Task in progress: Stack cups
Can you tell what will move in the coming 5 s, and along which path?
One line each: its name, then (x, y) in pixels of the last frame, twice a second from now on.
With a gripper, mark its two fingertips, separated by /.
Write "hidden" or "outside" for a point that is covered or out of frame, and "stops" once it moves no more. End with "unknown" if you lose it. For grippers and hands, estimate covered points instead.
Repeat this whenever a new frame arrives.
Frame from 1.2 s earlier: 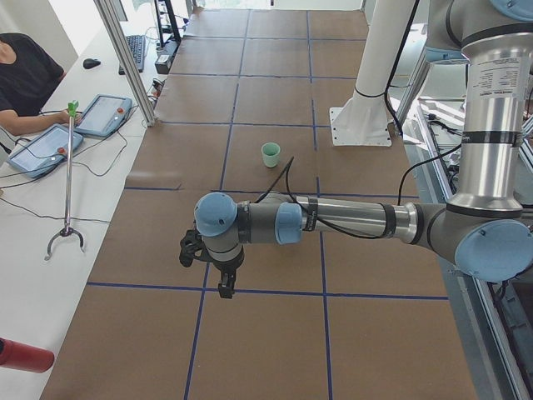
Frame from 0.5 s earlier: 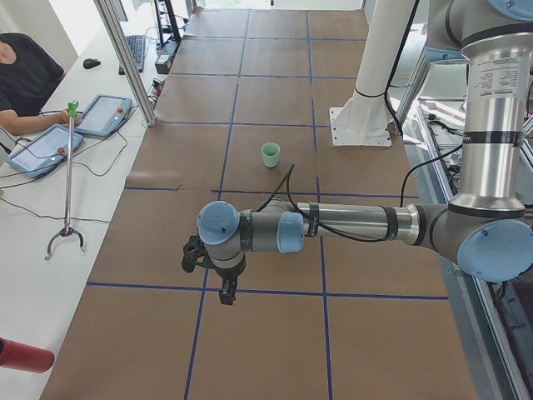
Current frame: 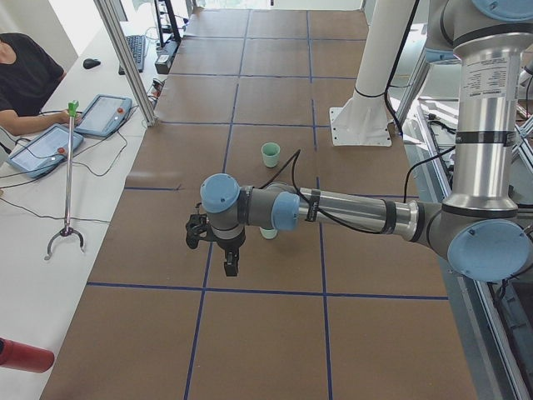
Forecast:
light green cup: (269, 227) (269, 227) (269, 227) (269, 227) (269, 227) (270, 222) (272, 207) (274, 180) (269, 147) (267, 137) (267, 140)
robot gripper: (232, 277)/(232, 270) (248, 263)/(249, 255) (263, 250)/(264, 241) (266, 246)/(267, 237) (269, 242)/(269, 232) (271, 237)/(271, 226) (274, 223)/(273, 213) (277, 194)/(276, 185) (271, 157)/(269, 151) (269, 144)/(266, 139) (268, 146)/(266, 141)

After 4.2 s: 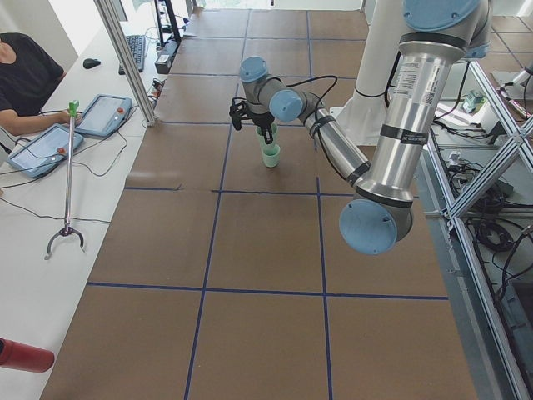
light green cup: (266, 135) (267, 138) (267, 141) (268, 145) (270, 150) stops
robot gripper: (269, 143)/(266, 138) (269, 145)/(266, 139) (268, 146)/(266, 141) (269, 148)/(267, 143) (270, 151)/(269, 145) (262, 152)/(261, 146) (243, 160)/(243, 154) (217, 213)/(219, 207) (213, 253)/(216, 246) (218, 284)/(220, 276) (222, 314)/(225, 307)

